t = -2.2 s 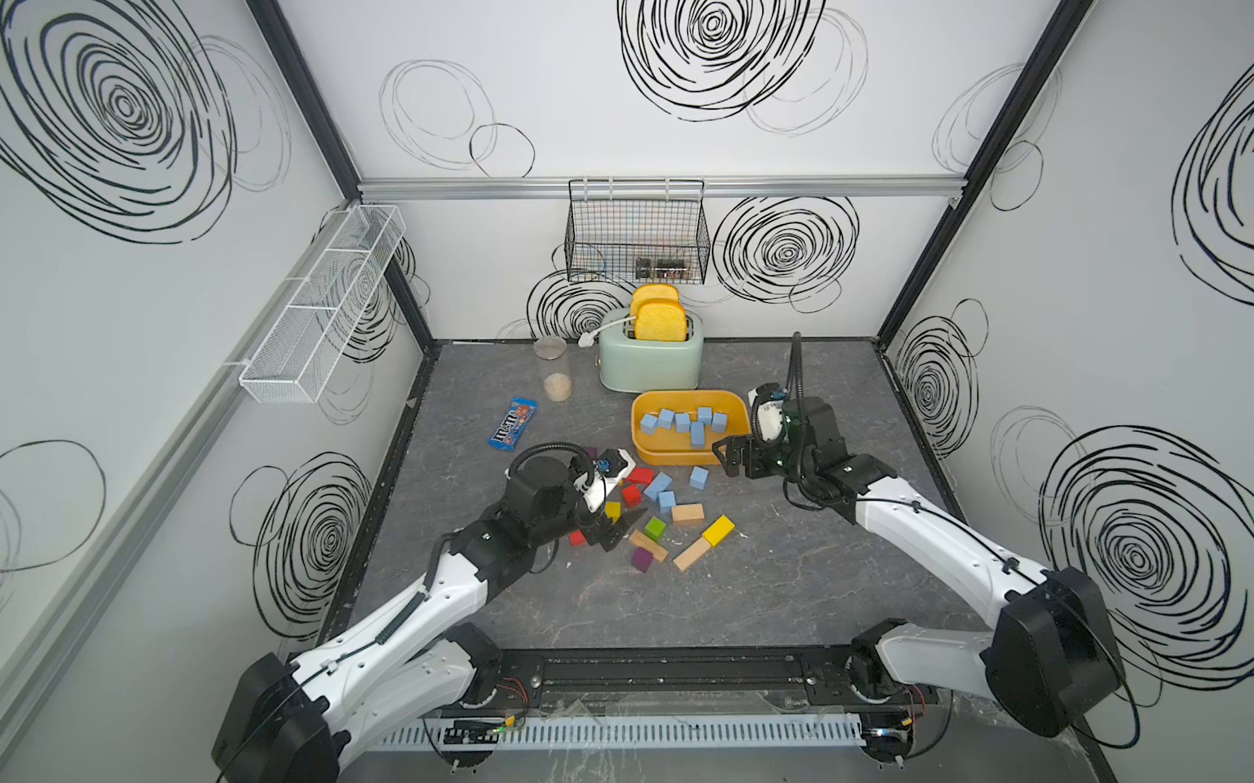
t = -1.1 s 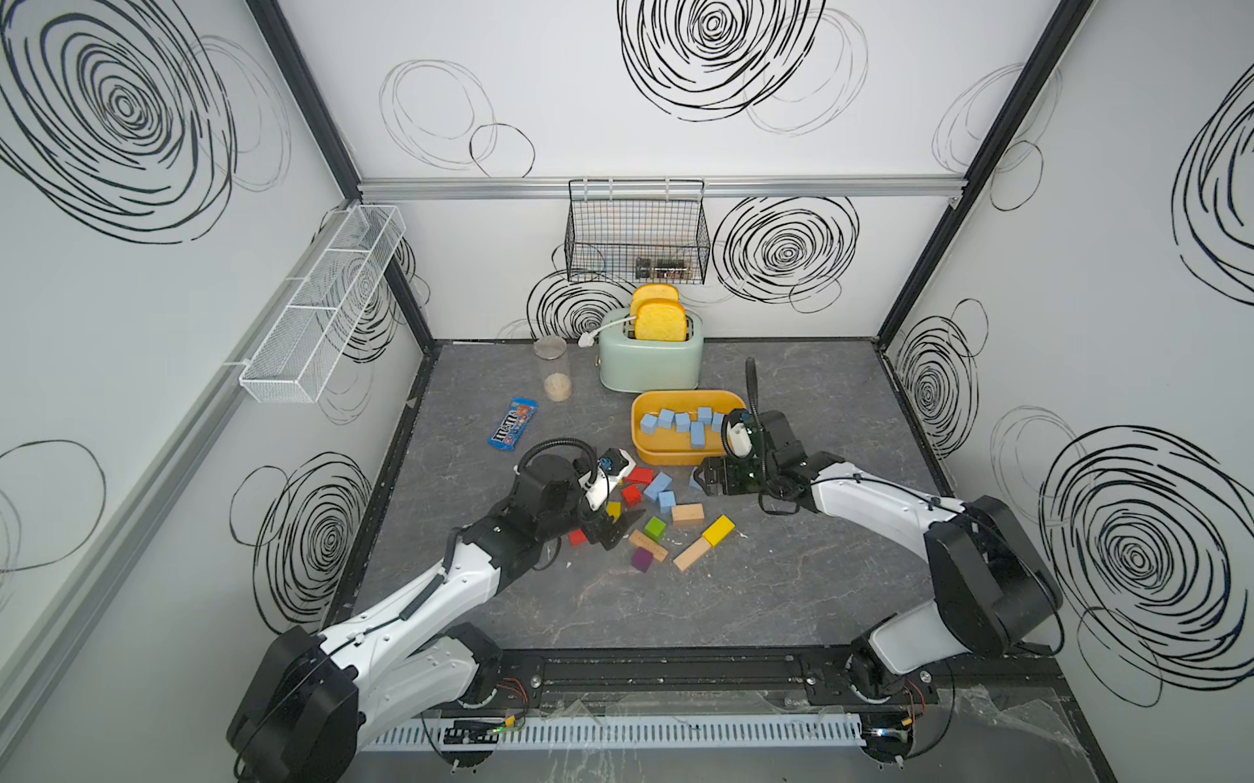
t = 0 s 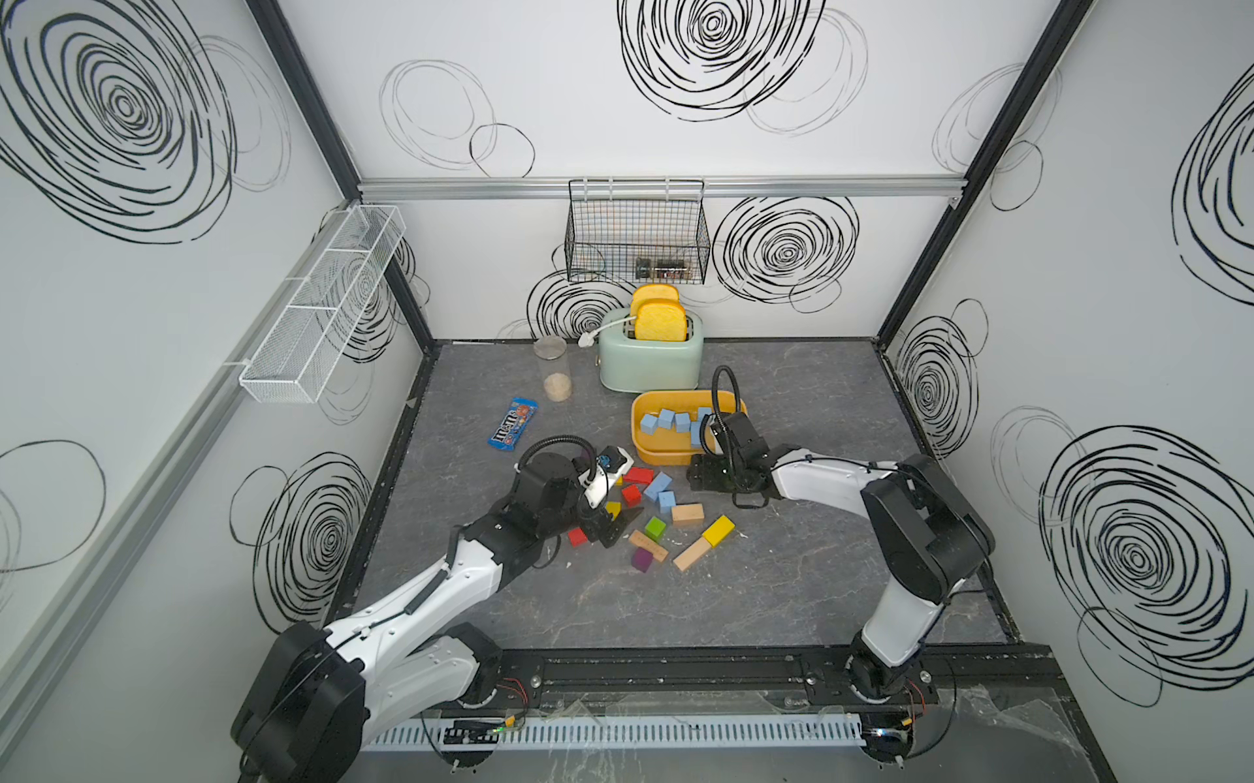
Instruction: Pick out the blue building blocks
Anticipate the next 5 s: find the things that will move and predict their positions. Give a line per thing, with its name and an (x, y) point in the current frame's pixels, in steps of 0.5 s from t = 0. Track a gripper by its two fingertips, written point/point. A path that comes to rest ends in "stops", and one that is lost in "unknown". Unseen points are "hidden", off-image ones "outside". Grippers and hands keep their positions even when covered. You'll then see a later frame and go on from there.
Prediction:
light blue cube: hidden hidden hidden hidden hidden hidden hidden (705, 450) (721, 426) (731, 404) (725, 407)
left gripper: (643, 509)/(619, 503) (643, 509)/(619, 503) (643, 509)/(619, 503) (643, 509)/(619, 503) (643, 509)/(619, 503) (643, 509)/(619, 503) (644, 505)/(619, 498) (644, 501)/(619, 493) (647, 487)/(620, 481) (652, 465)/(625, 461) (653, 454)/(626, 451)
right gripper: (688, 468)/(694, 489) (689, 468)/(694, 491) (690, 468)/(694, 492) (690, 468)/(694, 493) (694, 468)/(696, 491) (694, 468)/(696, 489) (695, 460)/(701, 479) (697, 452)/(705, 468) (712, 421)/(722, 438) (722, 397)/(731, 415) (718, 399)/(725, 418)

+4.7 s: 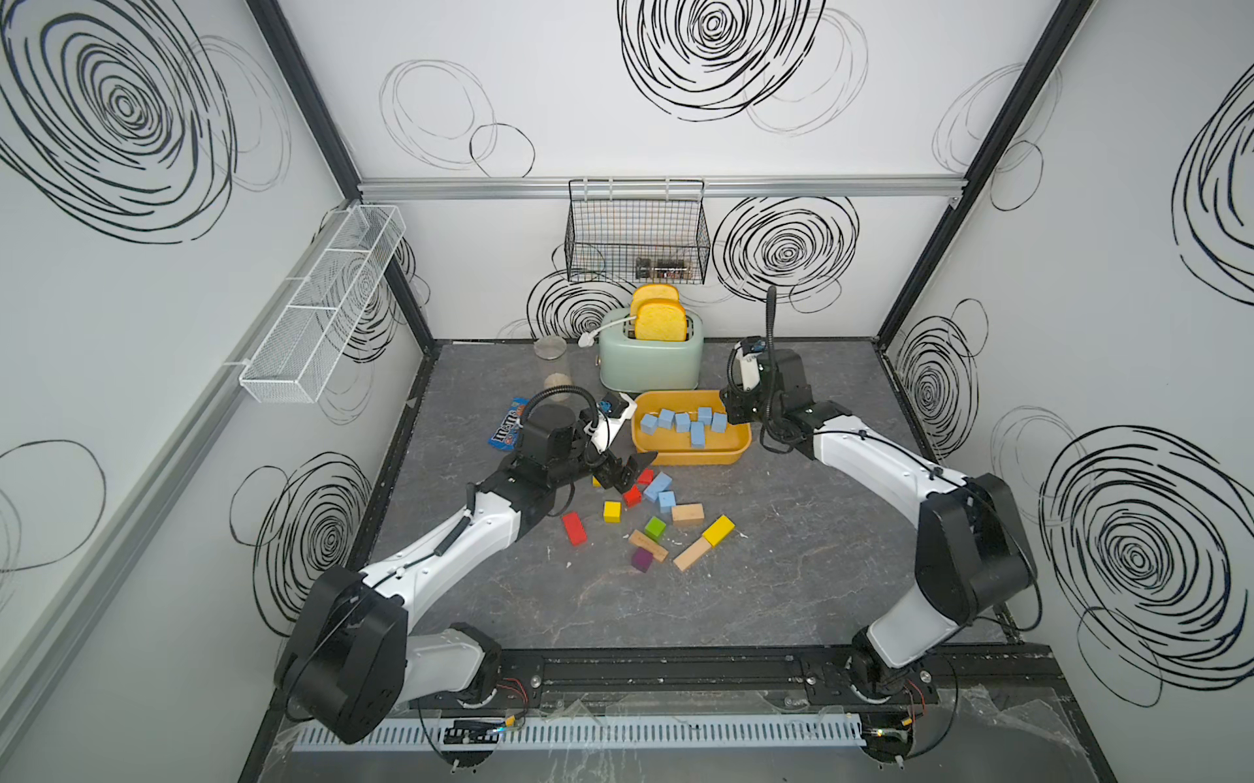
light blue cube: (729, 401) (723, 411) (716, 418) (711, 419) hidden hidden hidden hidden hidden (707, 423) (707, 423)
right gripper: (721, 393)/(729, 413) (716, 402)/(722, 422) (711, 408)/(715, 428) (707, 410)/(711, 429) (705, 411)/(709, 431) (705, 409)/(709, 429) (707, 411)/(711, 431) (705, 411)/(709, 431) (703, 407)/(707, 431) (701, 399)/(705, 427) (696, 425)/(707, 456)

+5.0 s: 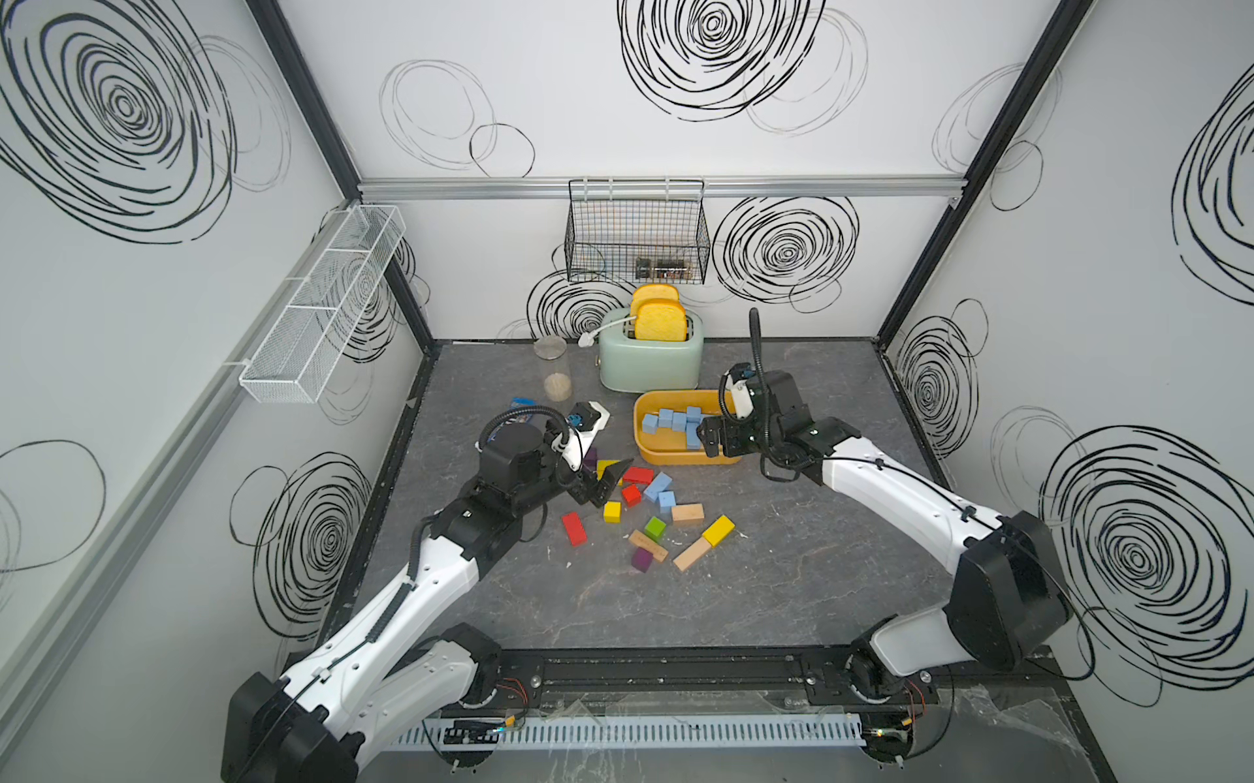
left gripper: (633, 460)/(605, 458) (619, 495)/(594, 489) (616, 502)/(590, 499) (614, 503)/(590, 501) (613, 503)/(590, 501) (613, 503)/(590, 501) (613, 503)/(590, 501) (613, 503)/(590, 501) (613, 503)/(590, 501) (613, 503)/(590, 501) (616, 489)/(591, 487)
right gripper: (696, 425)/(707, 456) (666, 454)/(682, 482) (660, 467)/(674, 491) (654, 479)/(668, 501) (653, 484)/(666, 506) (654, 485)/(666, 507) (655, 486)/(667, 507) (657, 488)/(669, 509) (661, 491)/(671, 509) (662, 491)/(672, 509) (665, 477)/(678, 495)

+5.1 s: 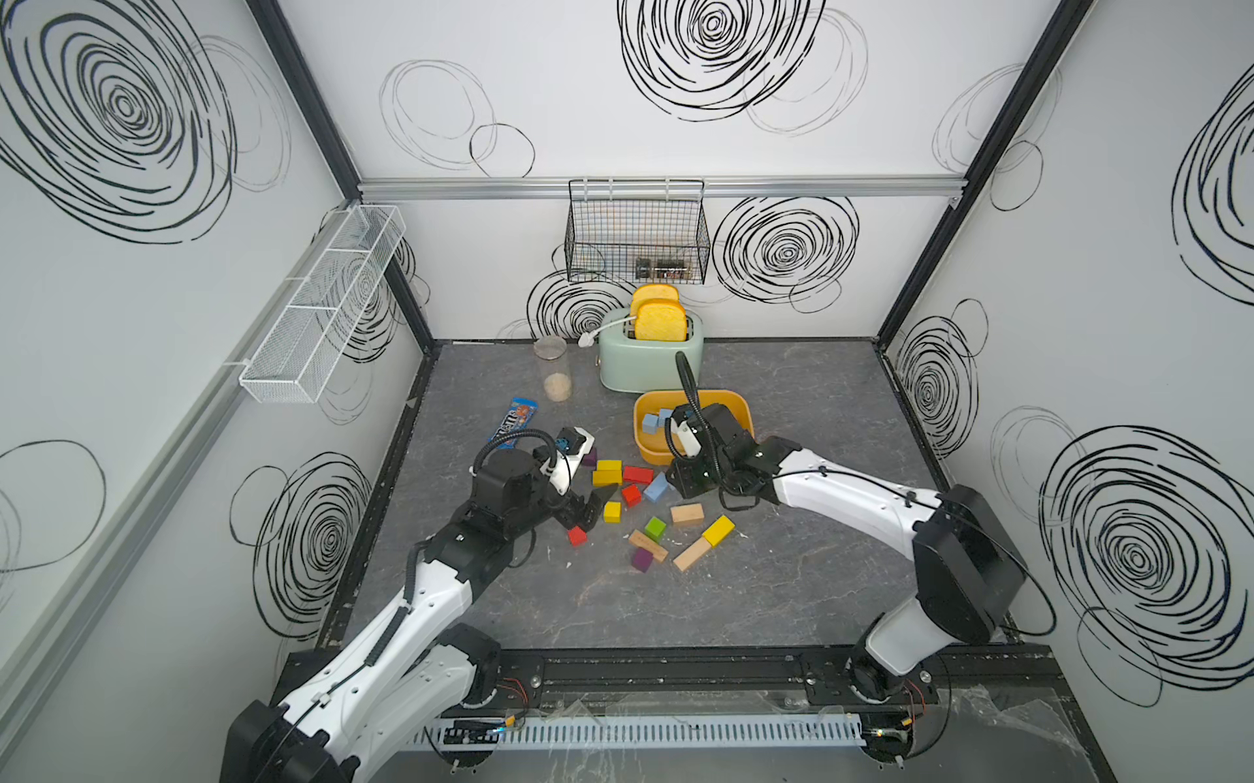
light blue cube: (674, 478) hidden hidden hidden hidden hidden (717, 413) stops
left gripper: (617, 485)/(592, 484) (628, 469)/(602, 467) (639, 453)/(613, 451) (641, 455)/(617, 451) (639, 459)/(616, 455) (639, 460)/(615, 456) (639, 460)/(615, 456) (645, 454)/(620, 450) (648, 471)/(635, 462) (650, 495)/(653, 478) (652, 519)/(670, 495)
right gripper: (666, 474)/(680, 491) (690, 437)/(701, 457) (714, 401)/(723, 422) (718, 397)/(724, 415) (714, 397)/(720, 415) (712, 401)/(718, 418) (710, 400)/(714, 420) (709, 387)/(713, 410) (714, 409)/(724, 434) (719, 440)/(737, 468) (725, 472)/(750, 501)

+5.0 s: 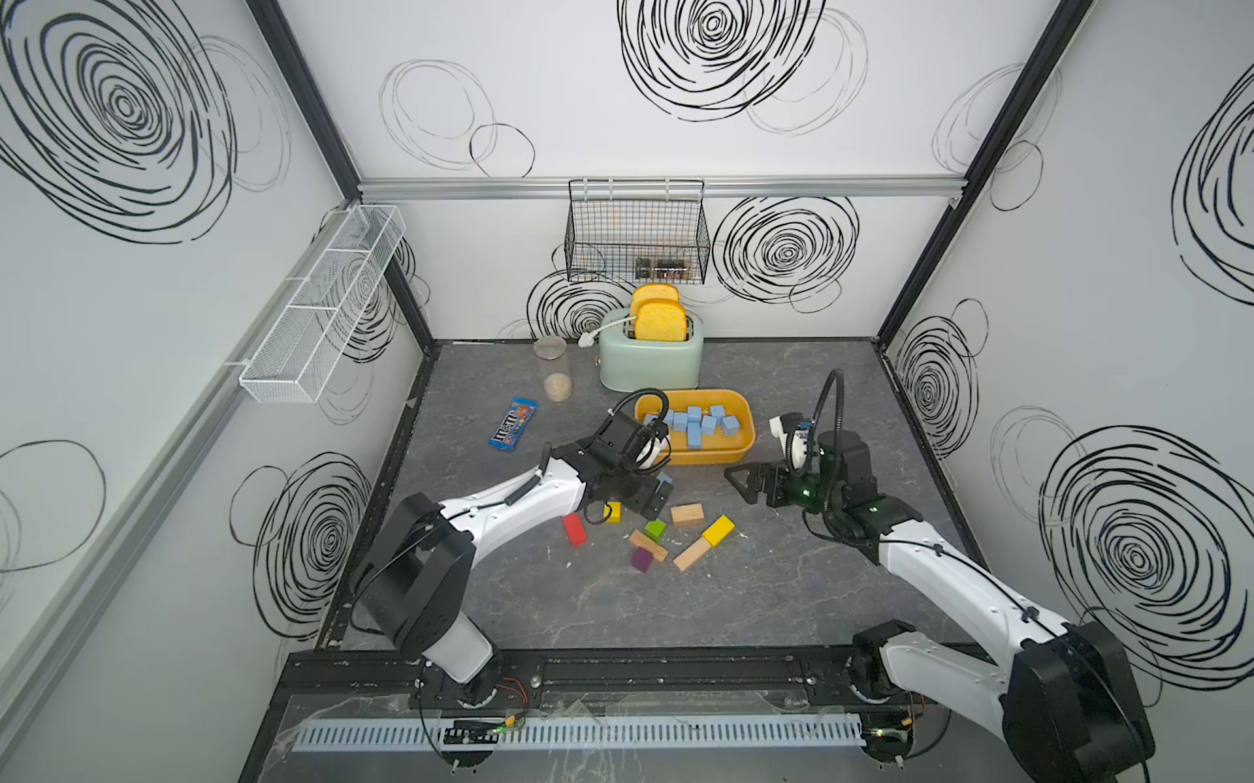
right gripper: (725, 472)/(750, 501) (718, 493)/(745, 522) (717, 505)/(745, 534) stops

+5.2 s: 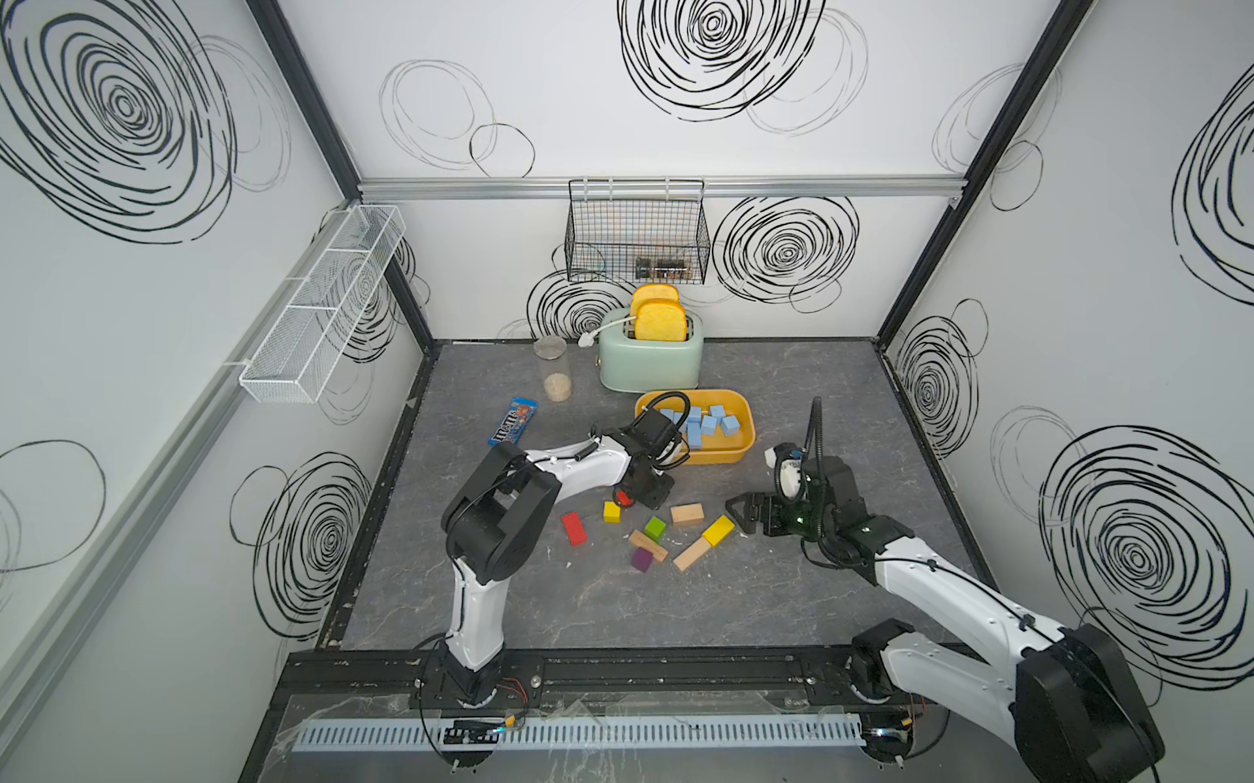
left gripper: (649, 503)/(666, 485) (647, 493)/(664, 474) (653, 475)/(670, 455) (660, 456)/(676, 436) (662, 449)/(678, 431) (662, 450)/(678, 431) (665, 449)/(681, 429) (669, 444)/(685, 420) (672, 438)/(689, 410) (646, 435)/(657, 404) (575, 436)/(572, 405)
right gripper: (725, 503)/(749, 532) (727, 491)/(750, 523) (731, 477)/(753, 506) (735, 462)/(755, 490) (737, 456)/(756, 484) (737, 456)/(756, 484) (738, 456)/(756, 484) (737, 455)/(756, 482) (736, 453)/(755, 481) (742, 441)/(760, 470) (761, 413)/(775, 445)

